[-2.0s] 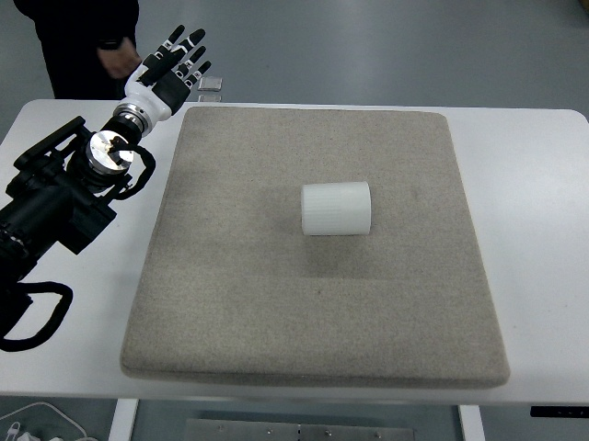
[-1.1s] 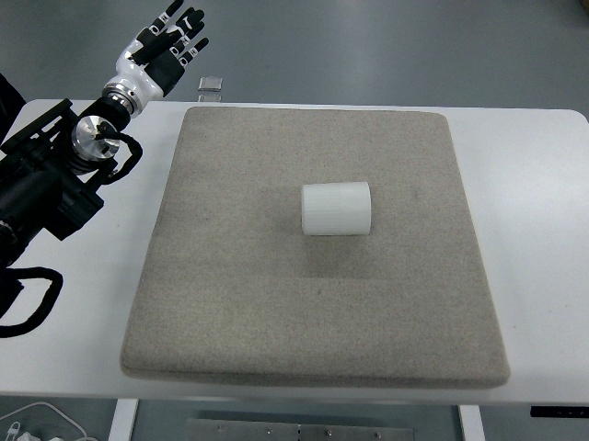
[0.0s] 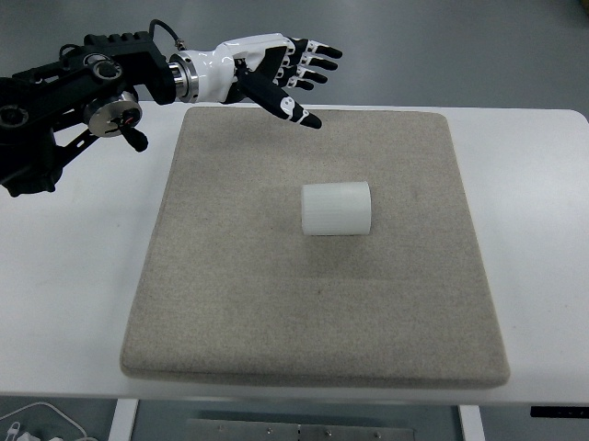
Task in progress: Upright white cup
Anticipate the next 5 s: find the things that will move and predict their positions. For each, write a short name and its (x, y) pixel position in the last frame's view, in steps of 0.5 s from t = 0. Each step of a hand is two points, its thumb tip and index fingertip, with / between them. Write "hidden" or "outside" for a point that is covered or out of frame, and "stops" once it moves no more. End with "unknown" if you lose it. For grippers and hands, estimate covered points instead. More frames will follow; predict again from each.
left robot hand: (319, 125)/(341, 54) (315, 199)/(351, 135) (312, 218)/(352, 158) (318, 230)/(360, 174) (324, 232)/(365, 178) (333, 234)/(373, 181) (335, 234)/(374, 182) (337, 238)/(374, 188) (338, 238)/(373, 190) (338, 238)/(373, 190) (345, 226)/(378, 178)

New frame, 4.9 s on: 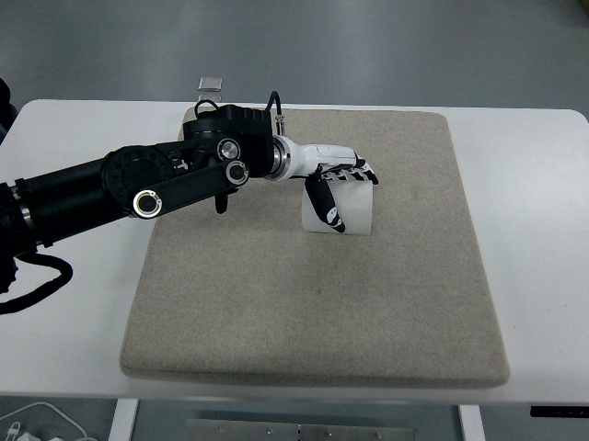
white cup: (338, 206) (345, 185) (351, 155) (349, 127) (341, 105) (325, 79) (299, 67) (273, 63) (265, 93) (266, 126) (259, 147)
left robot hand: (343, 231)/(377, 183) (354, 206)/(381, 156) (361, 171)/(378, 117) (356, 138)/(366, 83) (347, 113)/(350, 56) (327, 83)/(324, 27) (300, 72)/(291, 13) (278, 70)/(261, 9) (270, 99)/(253, 45) (269, 133)/(257, 81) (264, 155)/(254, 103)

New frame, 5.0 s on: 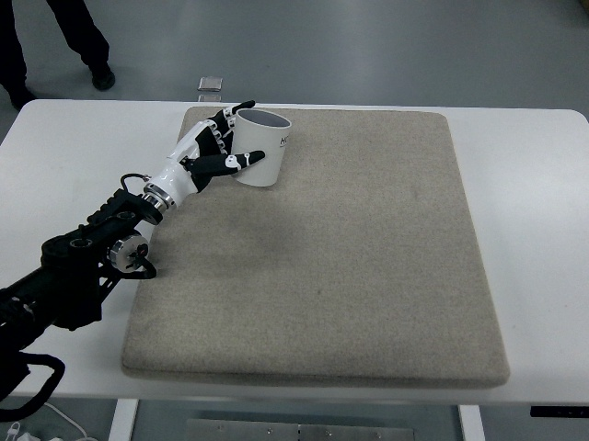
white cup: (260, 147) (258, 154) (249, 150) (252, 156) (242, 159) (244, 167) stops
left robot hand: (264, 154)/(254, 103) (261, 161)/(252, 110) (253, 156)/(243, 107) (254, 155)/(245, 104) (244, 149)/(231, 93) (241, 139)/(227, 79) (228, 94)/(208, 32) (209, 49)/(179, 1) (188, 29)/(152, 1) (193, 49)/(160, 7) (202, 73)/(178, 48)

